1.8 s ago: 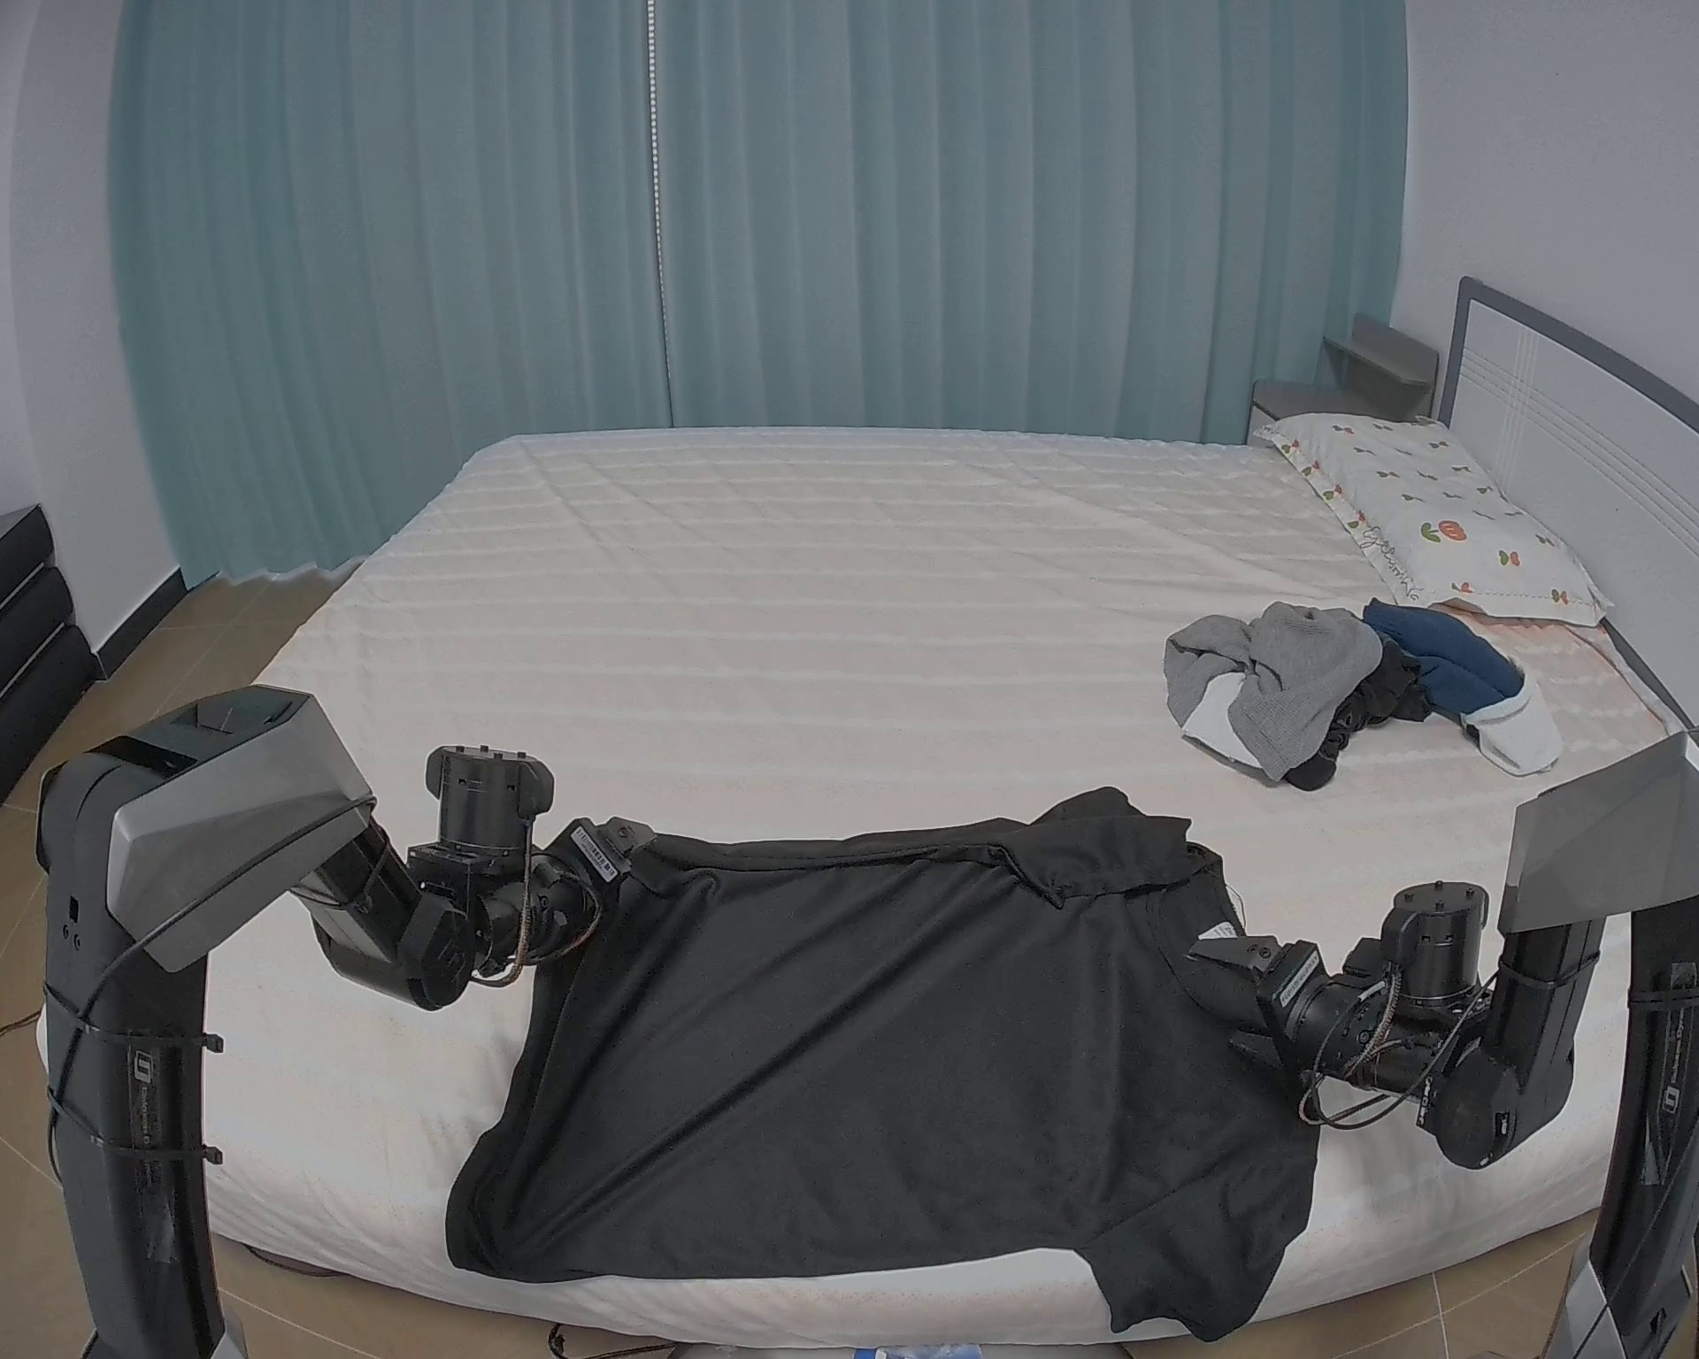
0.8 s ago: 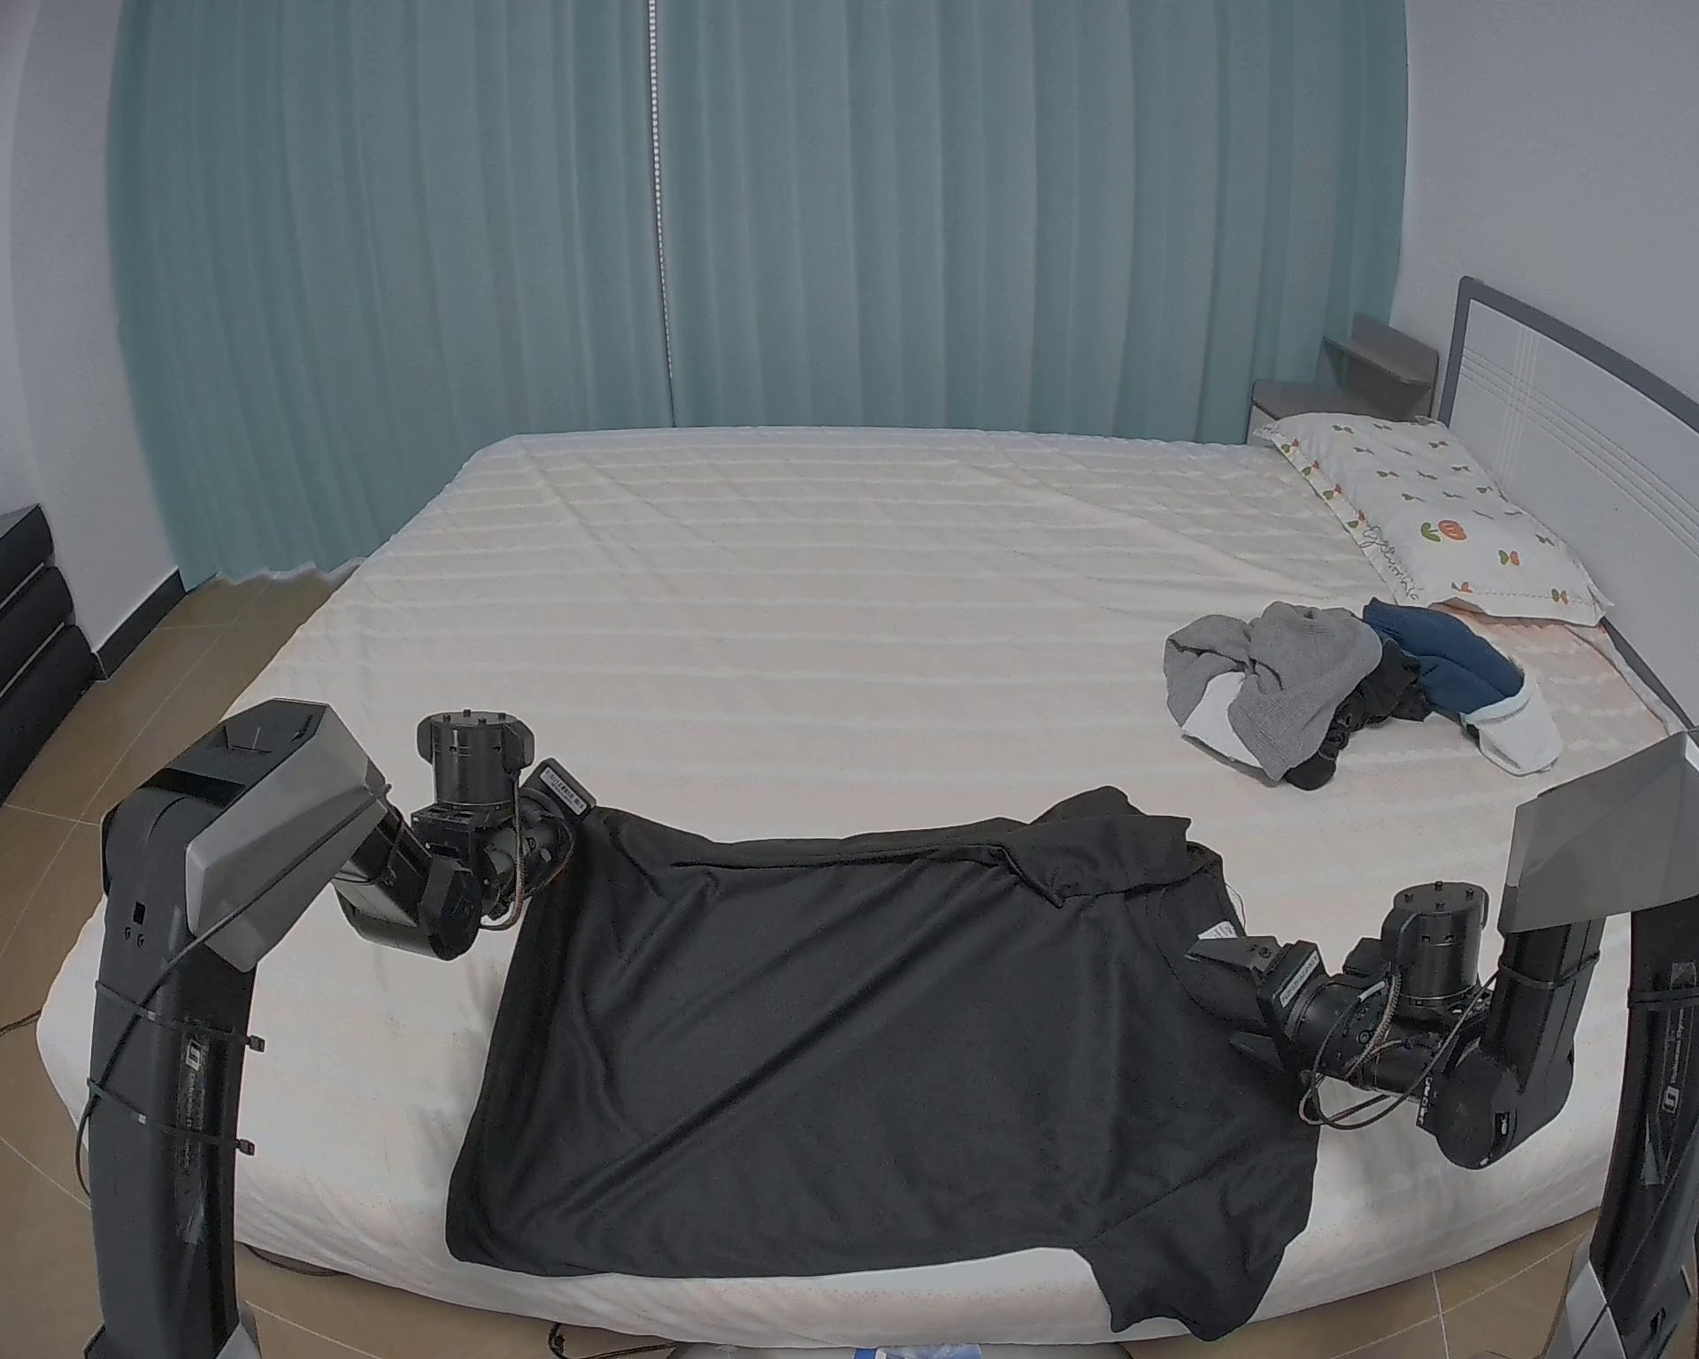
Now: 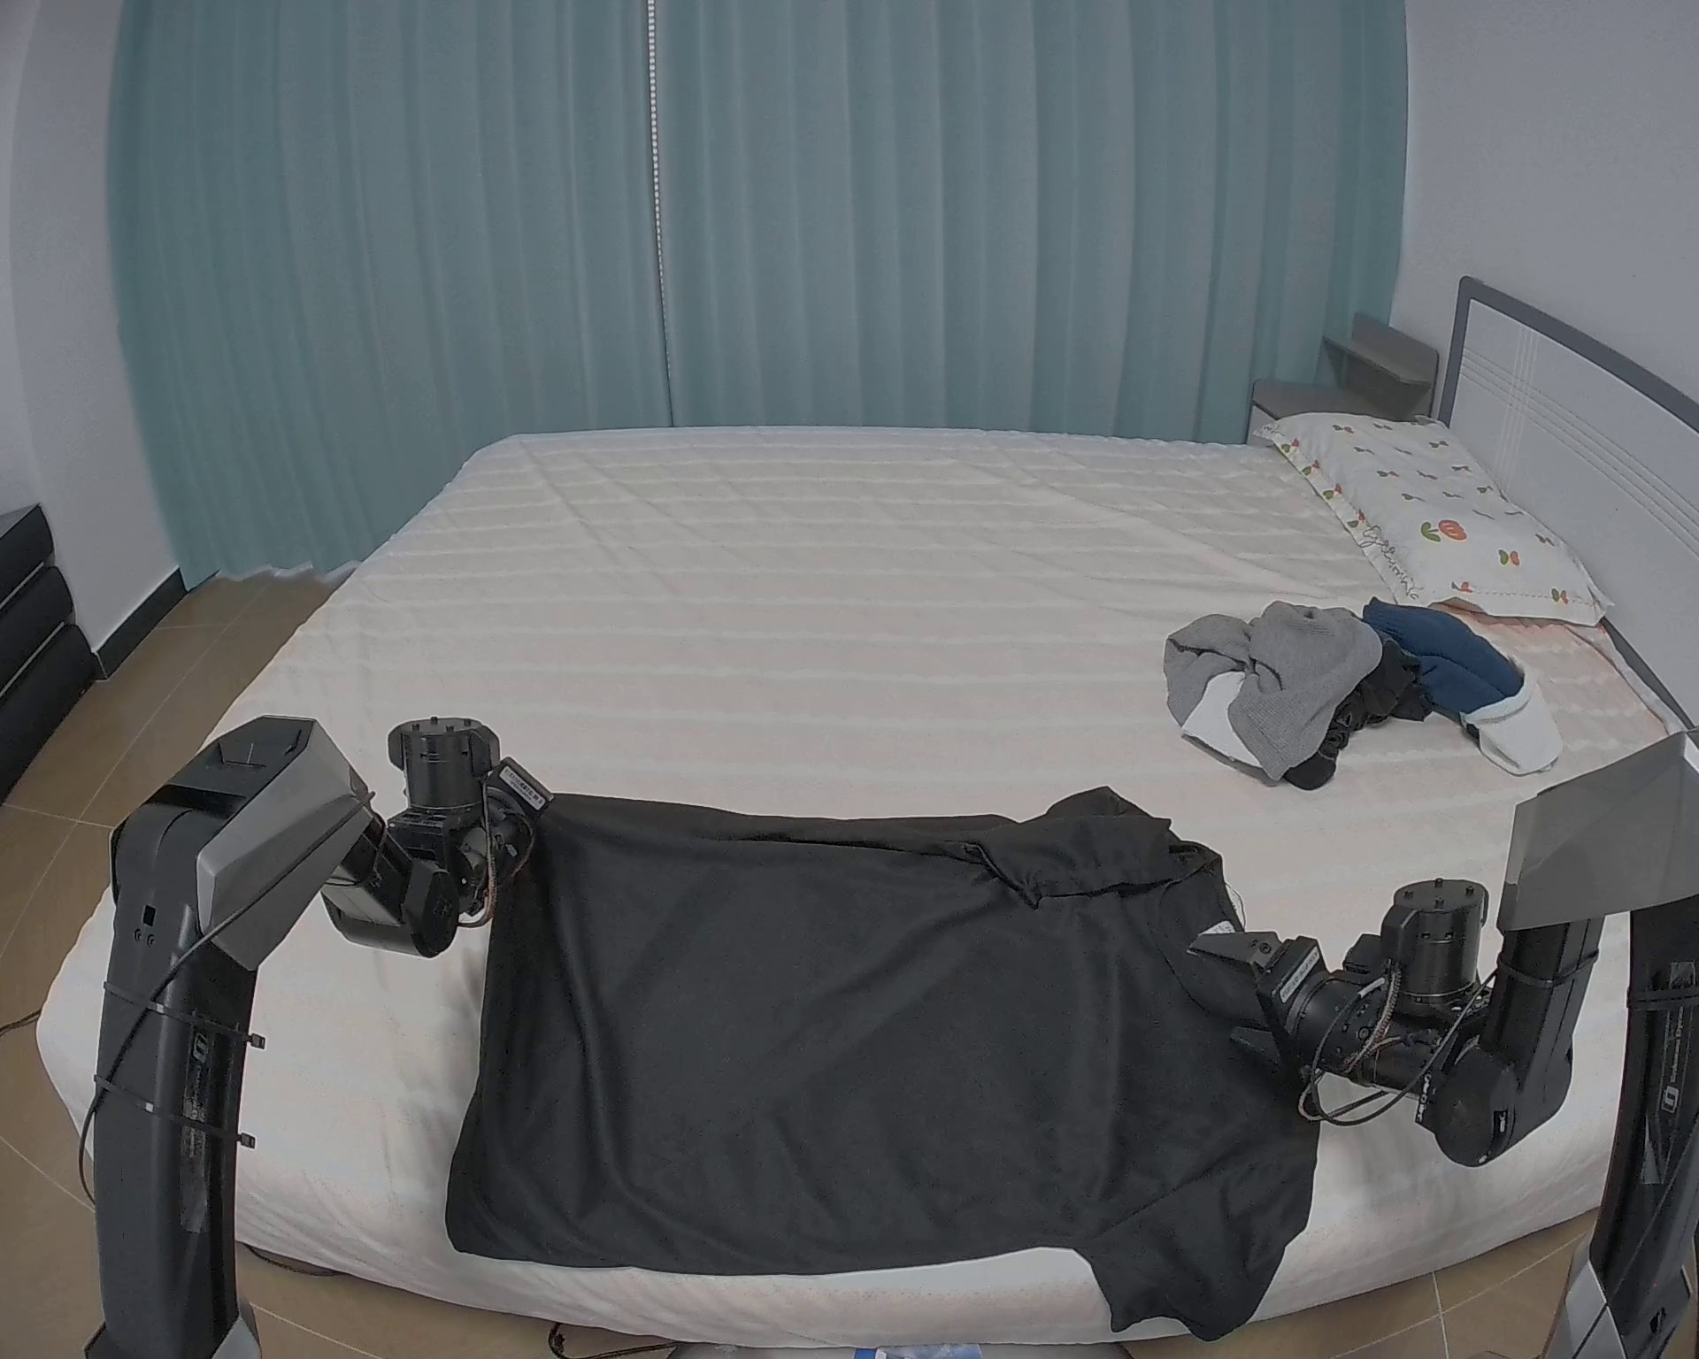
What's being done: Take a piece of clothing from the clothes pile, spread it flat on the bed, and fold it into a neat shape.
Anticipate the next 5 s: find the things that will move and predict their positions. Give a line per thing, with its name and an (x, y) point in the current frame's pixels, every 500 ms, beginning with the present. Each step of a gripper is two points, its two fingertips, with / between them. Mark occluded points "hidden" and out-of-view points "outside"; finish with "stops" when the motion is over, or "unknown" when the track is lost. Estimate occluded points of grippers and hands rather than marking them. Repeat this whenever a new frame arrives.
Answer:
robot's left gripper: (519, 804)/(524, 798) (497, 840)/(548, 758) (496, 847)/(541, 760) (488, 862)/(532, 774) stops
robot's right gripper: (1201, 934)/(1239, 1020) (1169, 883)/(1215, 971) (1081, 821)/(1157, 893) (1070, 706)/(1140, 775) (1127, 716)/(1130, 719) (1120, 802)/(1124, 805) (1044, 840)/(1112, 883) (1023, 737)/(1099, 796) (1023, 692)/(1091, 753) (1096, 723)/(1175, 768) (1118, 776)/(1202, 809)

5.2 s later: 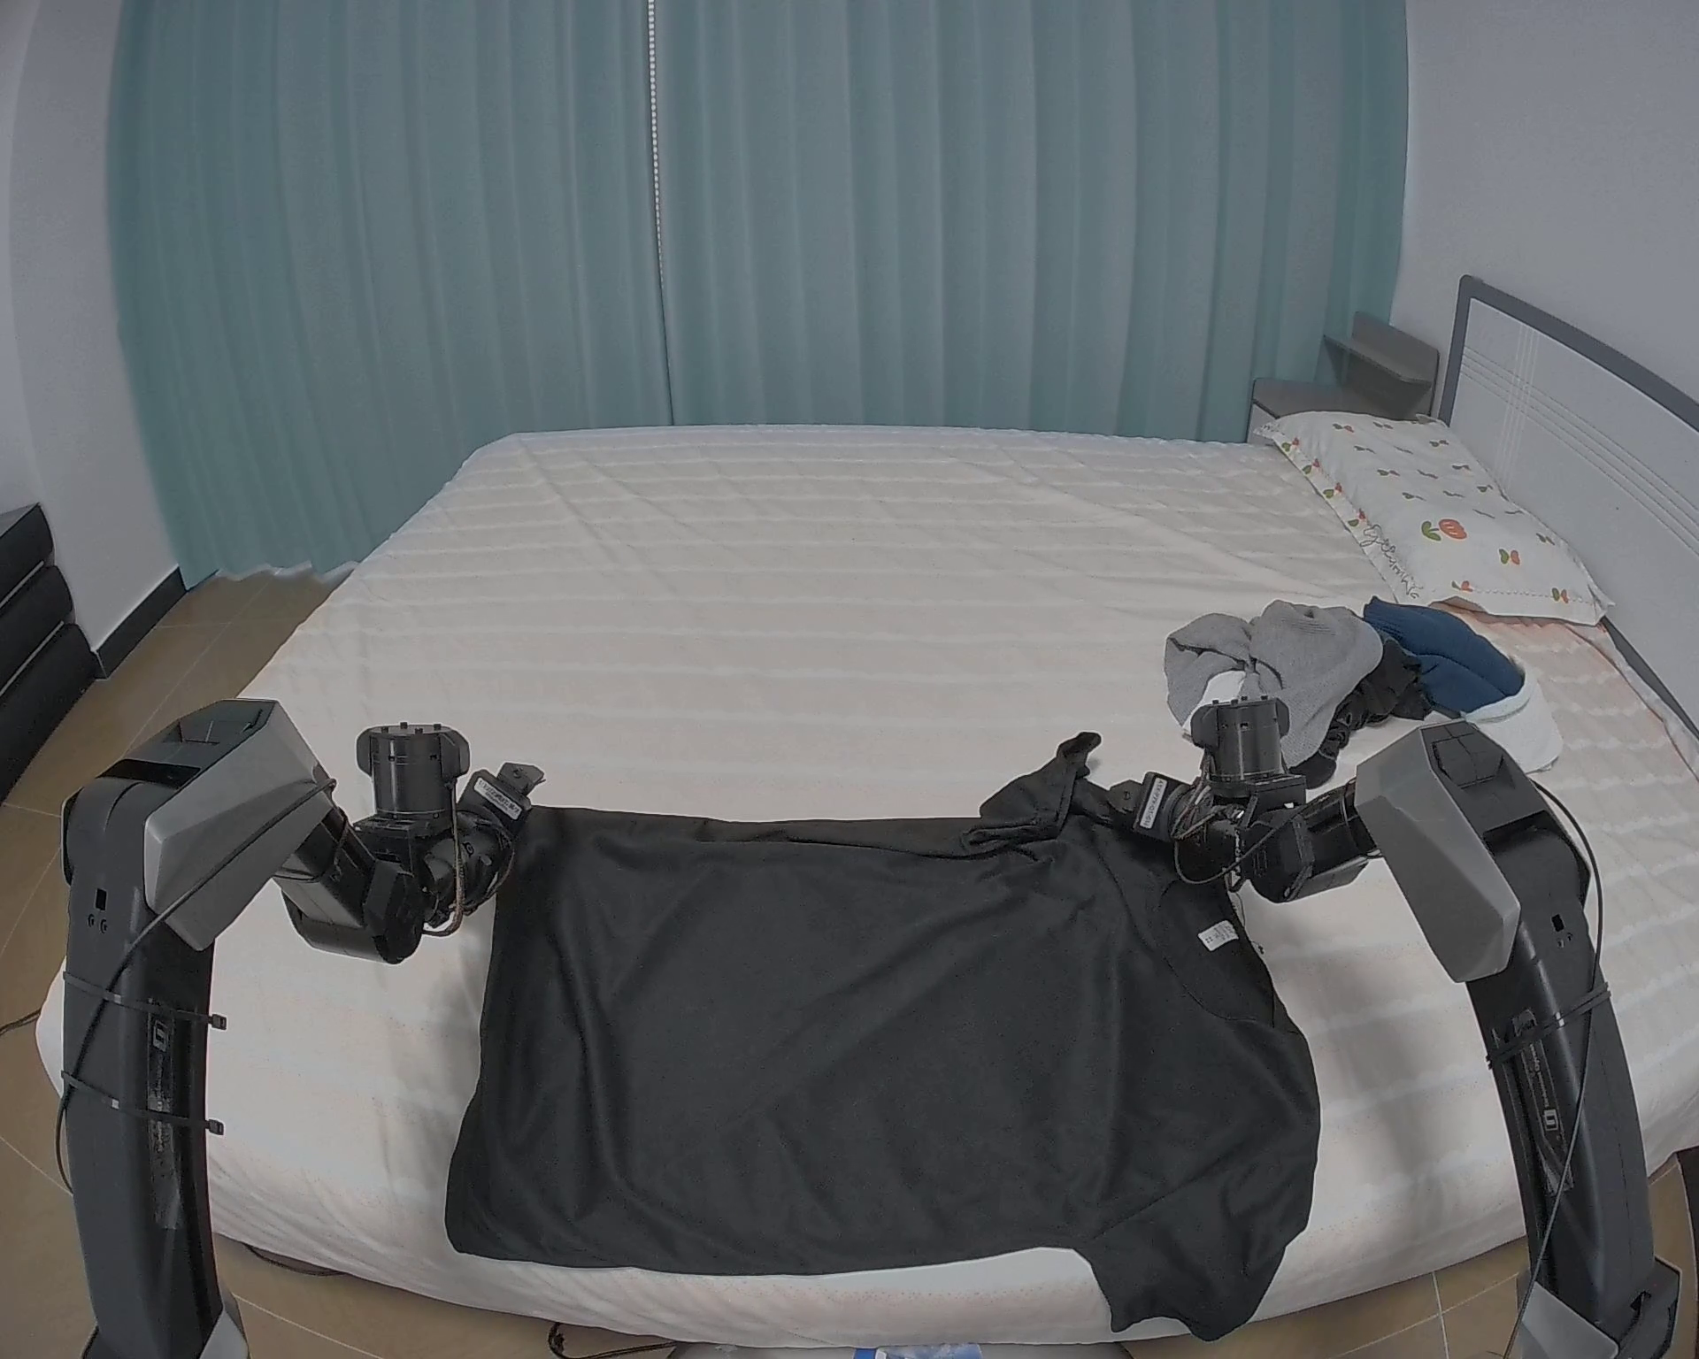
robot's left gripper: (488, 865)/(536, 779) (488, 862)/(537, 777) (503, 832)/(556, 751) (499, 837)/(556, 761) (521, 794)/(524, 790) (501, 775)/(504, 770) (507, 786)/(511, 782) (485, 829)/(540, 754) (471, 852)/(527, 772) (463, 885)/(522, 802) (453, 1029)/(517, 948)
robot's right gripper: (1120, 785)/(1198, 814) (1170, 780)/(1175, 781) (1185, 768)/(1190, 771) (1184, 772)/(1189, 774) (1183, 766)/(1188, 769) (1205, 737)/(1209, 740) (1207, 751)/(1212, 754) (1172, 732)/(1246, 778) (1201, 792)/(1280, 837) (1246, 878)/(1321, 935) (1260, 929)/(1316, 999)

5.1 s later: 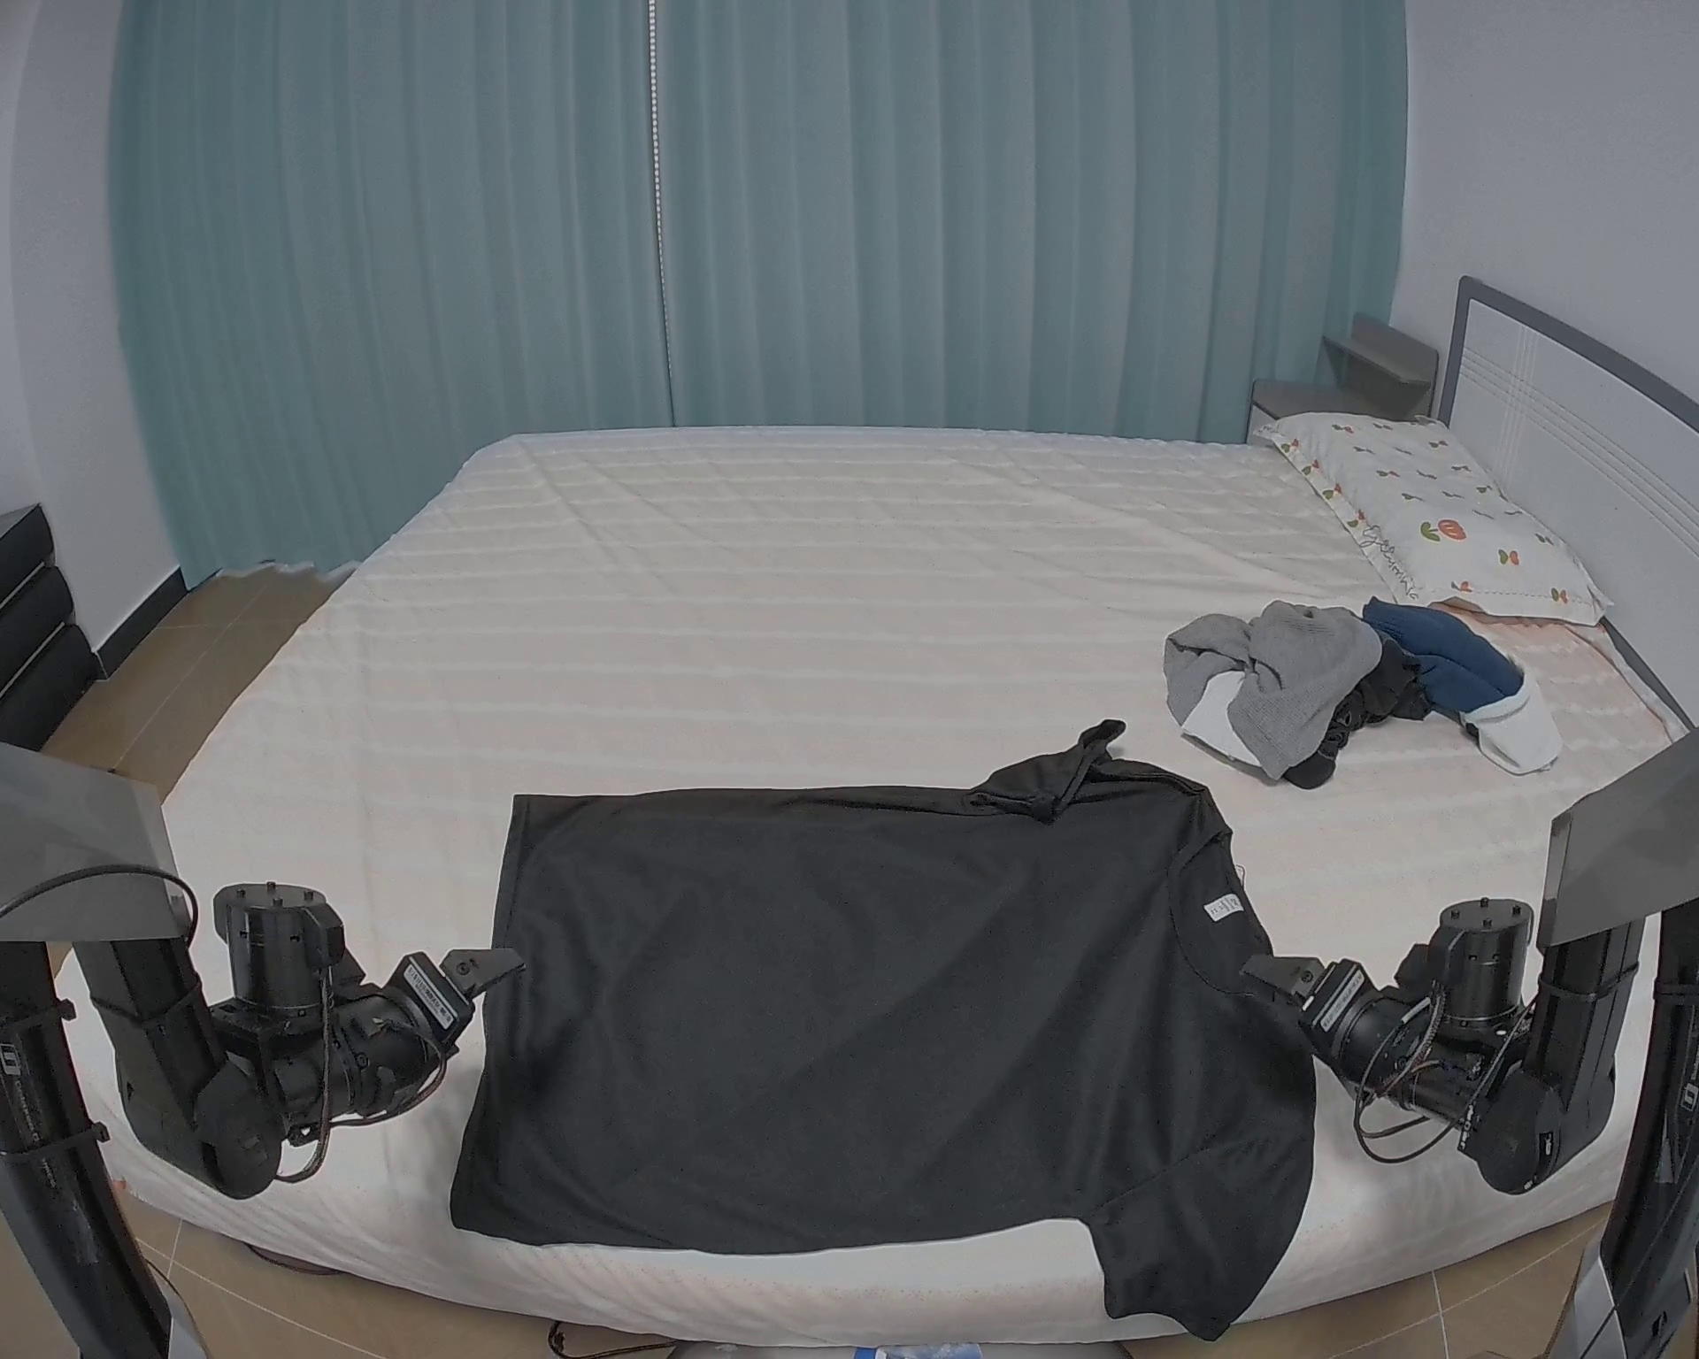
black T-shirt: (889, 1019) (895, 958) stops
robot's left gripper: (453, 1045)/(516, 964) (453, 1112)/(528, 1046) (467, 1156)/(551, 1103) (495, 1124)/(526, 1108) (478, 1126)/(483, 1124) (463, 1131)/(468, 1129) (445, 1125)/(450, 1123) (446, 1127)/(452, 1125) (448, 1129)/(453, 1127) (434, 1127)/(439, 1126) (433, 1148)/(439, 1146)
robot's right gripper: (1255, 956)/(1308, 1028) (1252, 996)/(1303, 1071) (1249, 998)/(1301, 1073) (1250, 999)/(1302, 1073) (1242, 1025)/(1309, 1078) (1243, 1069)/(1317, 1113) (1232, 1069)/(1308, 1108) (1249, 1067)/(1282, 1081) (1296, 1103)/(1301, 1104) (1301, 1131)/(1306, 1132) (1304, 1142)/(1309, 1142)

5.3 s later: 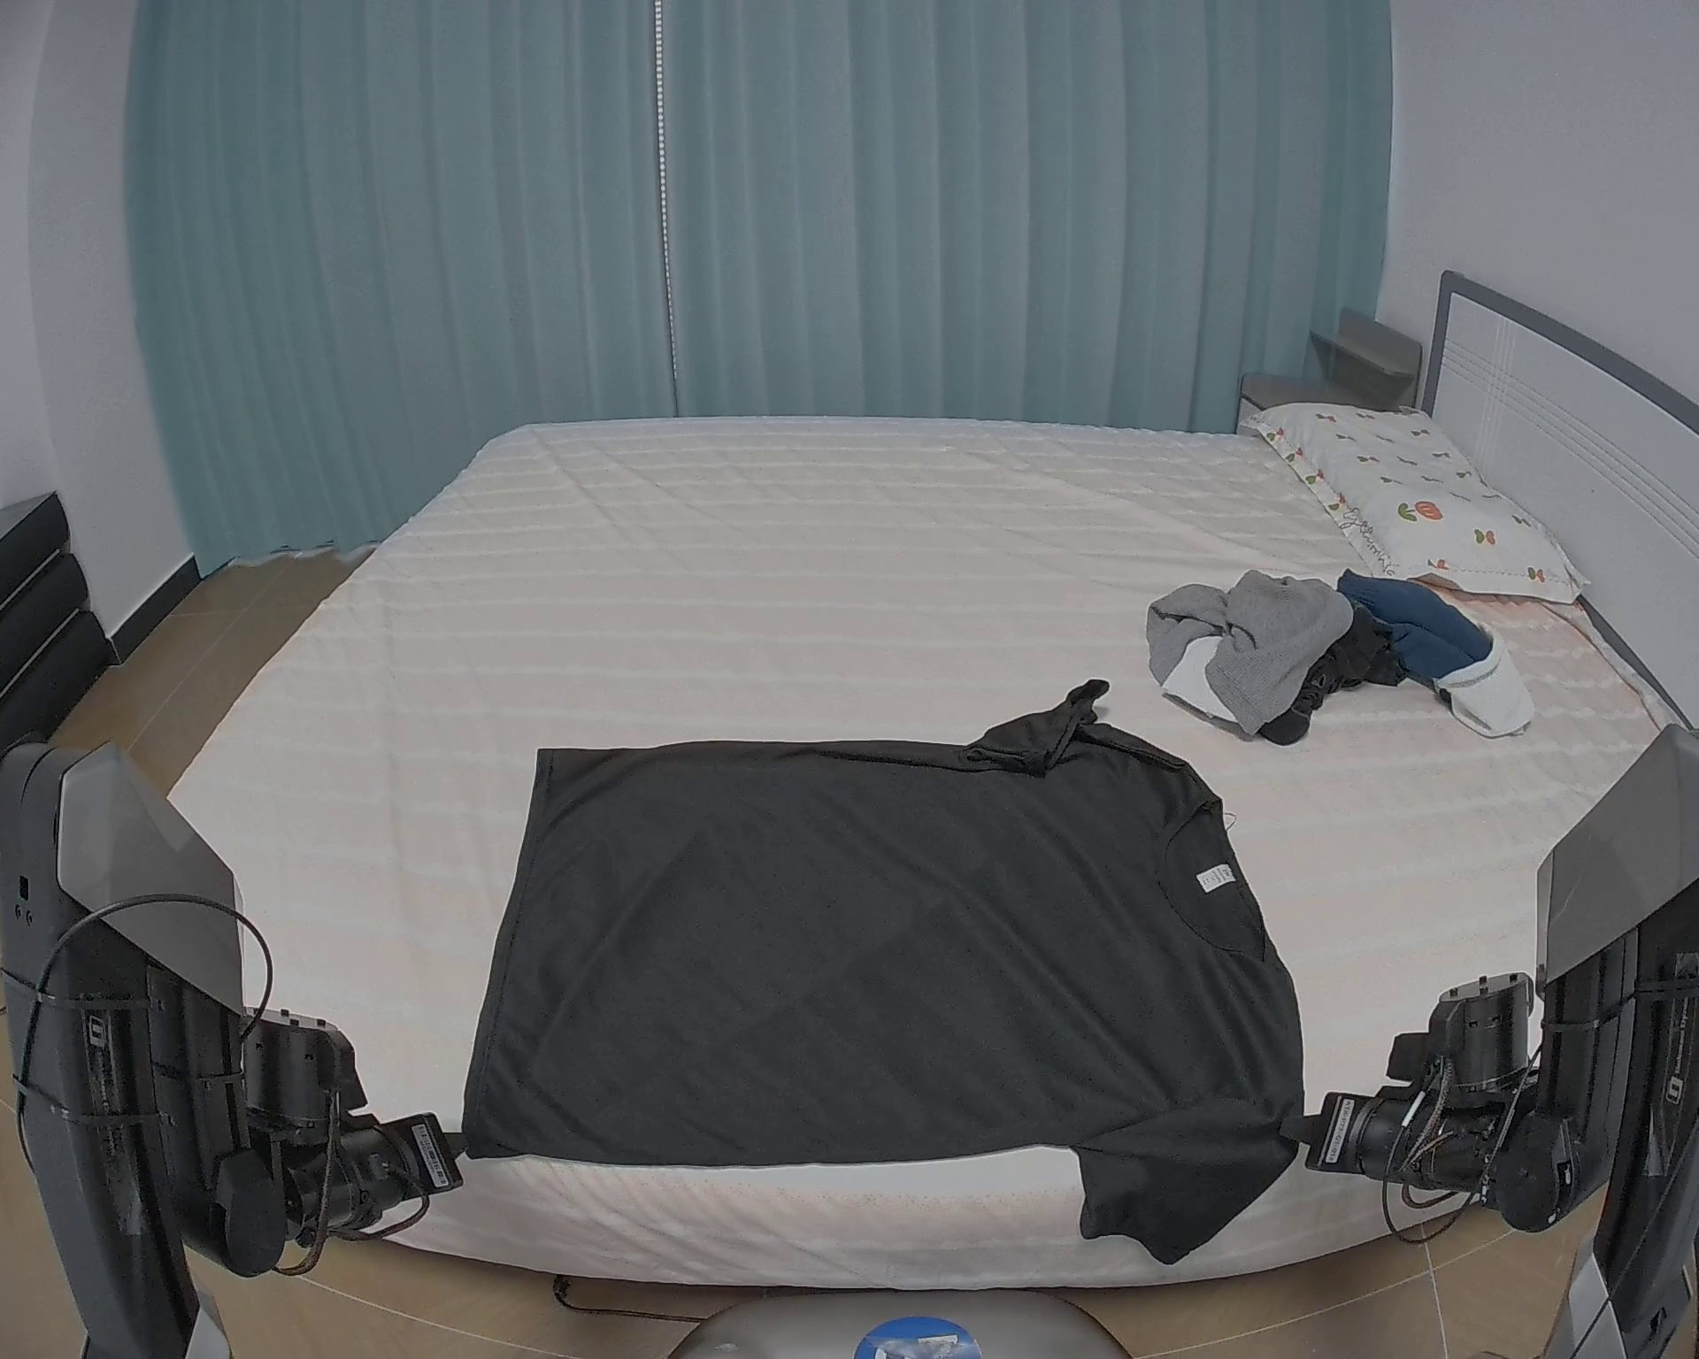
black T-shirt: (897, 956) (897, 956) (908, 956) (937, 969) (937, 1000) (937, 1032) stops
robot's left gripper: (422, 1153)/(459, 1144) (400, 1131)/(495, 1102) (398, 1109)/(485, 1066) (408, 1101)/(489, 1050) (432, 1099)/(510, 1043) (449, 1115)/(528, 1060) (452, 1128)/(532, 1073) (454, 1134)/(534, 1080) stops
robot's right gripper: (1292, 1116)/(1311, 1119) (1284, 1042)/(1361, 1076) (1274, 979)/(1346, 1021) (1220, 910)/(1294, 954) (1134, 828)/(1215, 878) (1055, 808)/(1142, 856) (1016, 778)/(1103, 824) (1004, 653)/(1075, 710) (1038, 699)/(1115, 754) (1119, 721)/(1200, 763) (1131, 756)/(1216, 783)

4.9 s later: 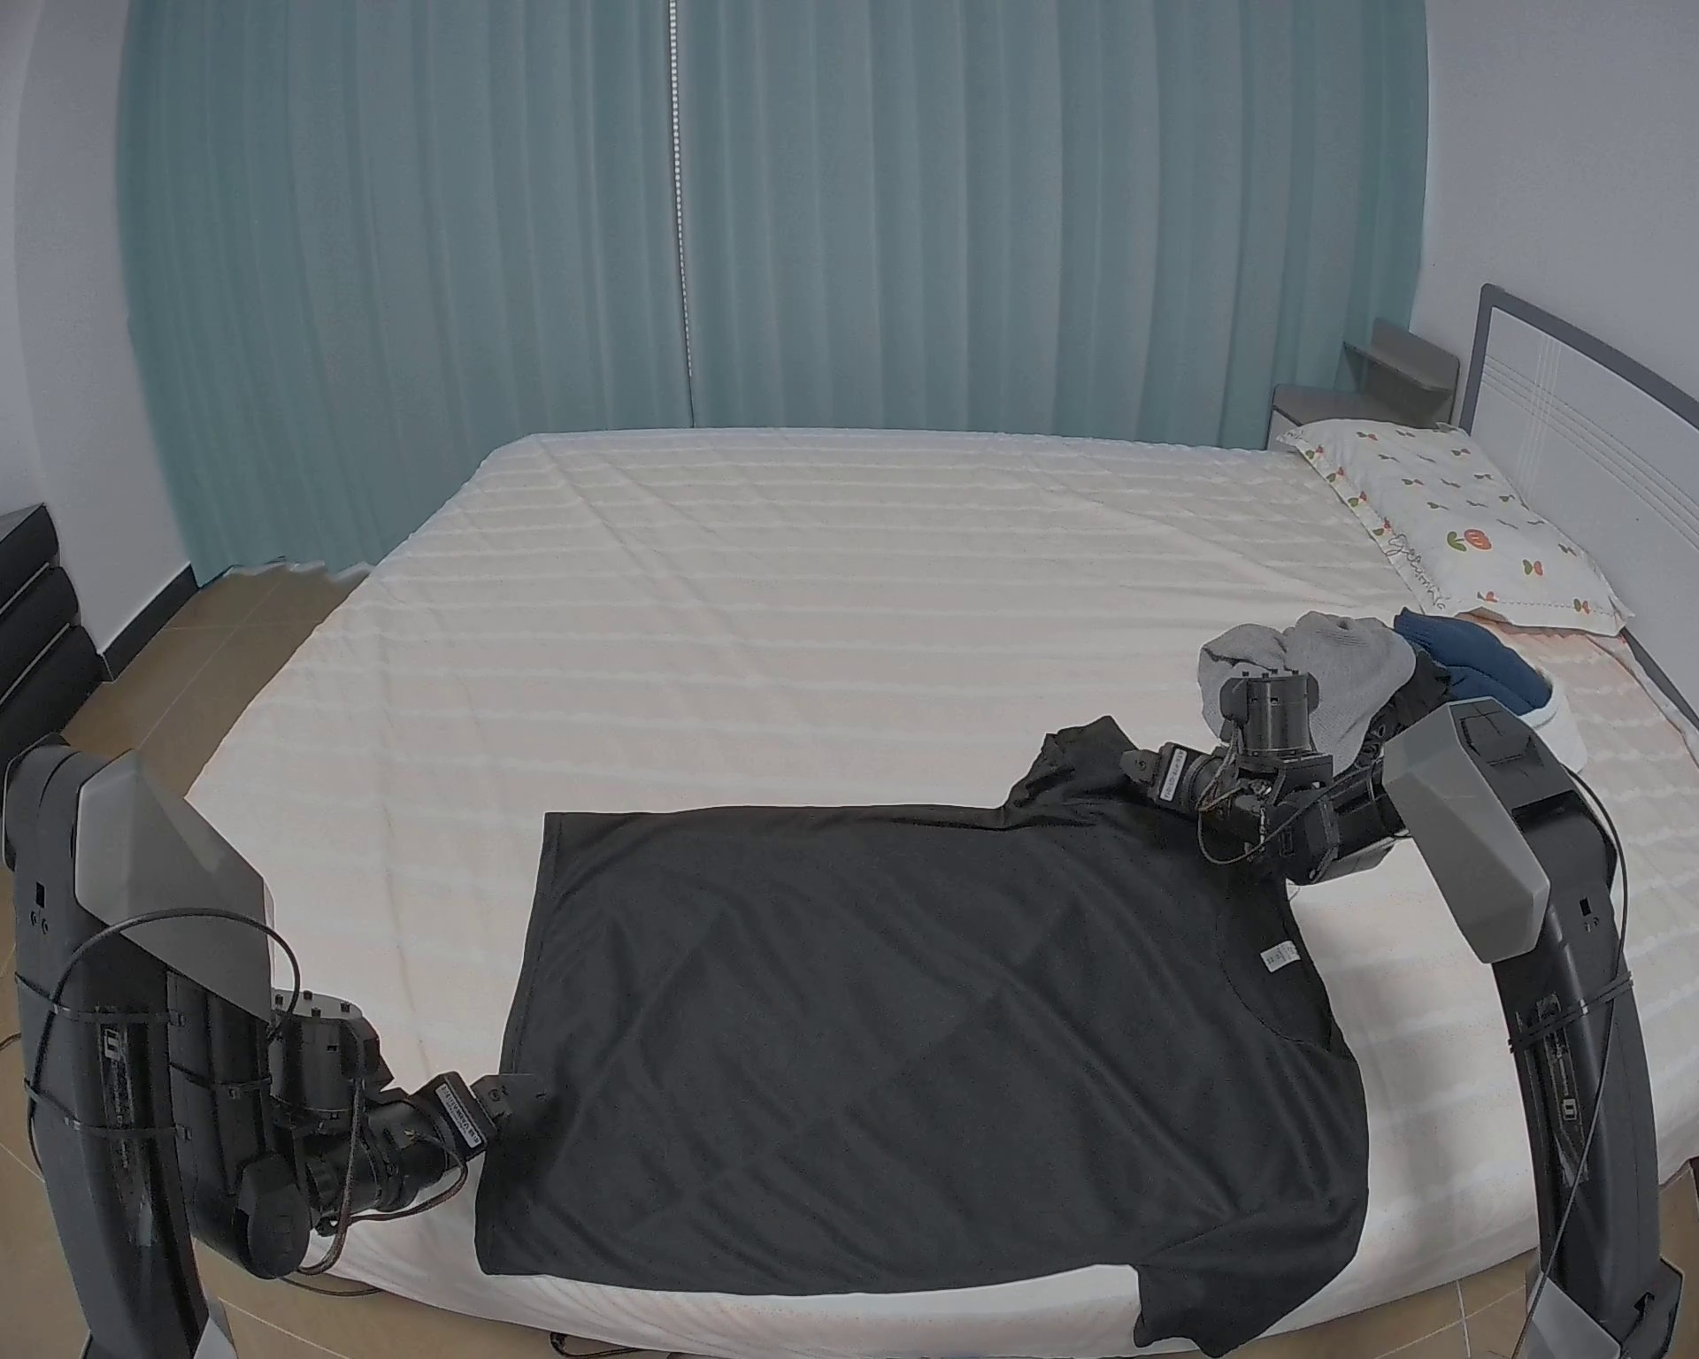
black T-shirt: (937, 1043) (937, 1043) (937, 1040) (940, 1032) (941, 1030) (940, 1031) (939, 1025) (937, 1017) (936, 983) (935, 950) (934, 937)
robot's left gripper: (458, 1143)/(539, 1090) (459, 1145)/(540, 1092) (460, 1146)/(541, 1093) (460, 1147)/(541, 1094) (461, 1148)/(543, 1096) (462, 1149)/(544, 1097) (466, 1156)/(547, 1104) (471, 1158)/(550, 1104) (476, 1138)/(550, 1081) (480, 1061)/(544, 1004) (492, 1091)/(560, 1024)
robot's right gripper: (1131, 751)/(1216, 780) (1144, 766)/(1217, 789) (1185, 753)/(1189, 755) (1180, 712)/(1184, 714) (1177, 710)/(1182, 712) (1150, 734)/(1217, 758) (1187, 728)/(1268, 761) (1245, 815)/(1326, 863) (1288, 973)/(1341, 1043) (1290, 1020)/(1342, 1081) (1291, 1026)/(1345, 1087)

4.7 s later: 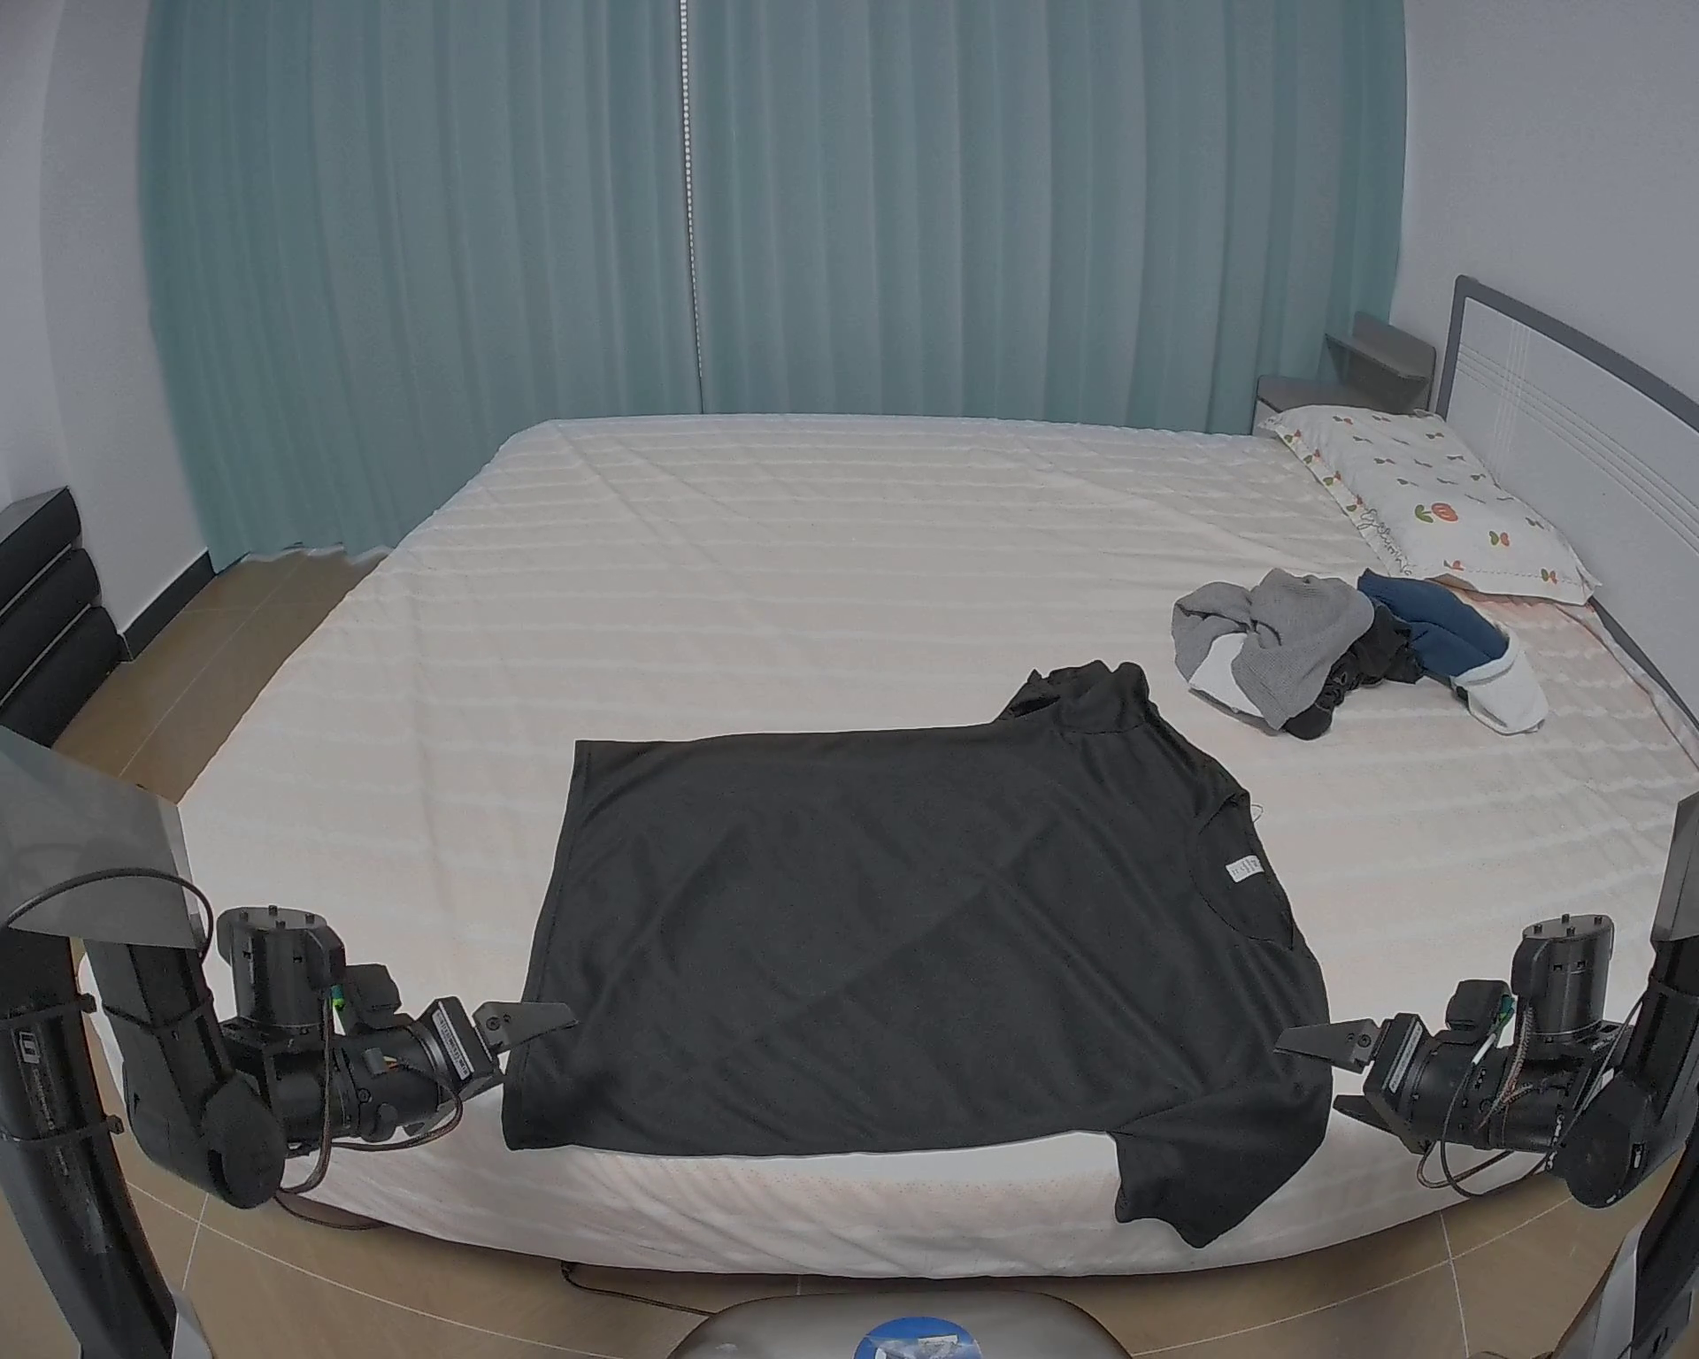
robot's left gripper: (498, 1073)/(565, 1016) (474, 1088)/(551, 1051) (485, 1120)/(571, 1115) (492, 1128)/(585, 1129) (512, 1126)/(610, 1122) (506, 1133)/(607, 1125) (536, 1126)/(541, 1125) (508, 1104)/(513, 1103) (507, 1081)/(511, 1079) stops
robot's right gripper: (1287, 1029)/(1341, 1090) (1293, 1024)/(1347, 1085) (1292, 1027)/(1347, 1087) (1292, 1027)/(1346, 1088) (1292, 1027)/(1346, 1088) (1293, 1026)/(1347, 1087) (1295, 1024)/(1350, 1086) (1290, 1028)/(1347, 1087) (1287, 1025)/(1354, 1075) (1288, 1022)/(1321, 1047) (1311, 964)/(1314, 967)

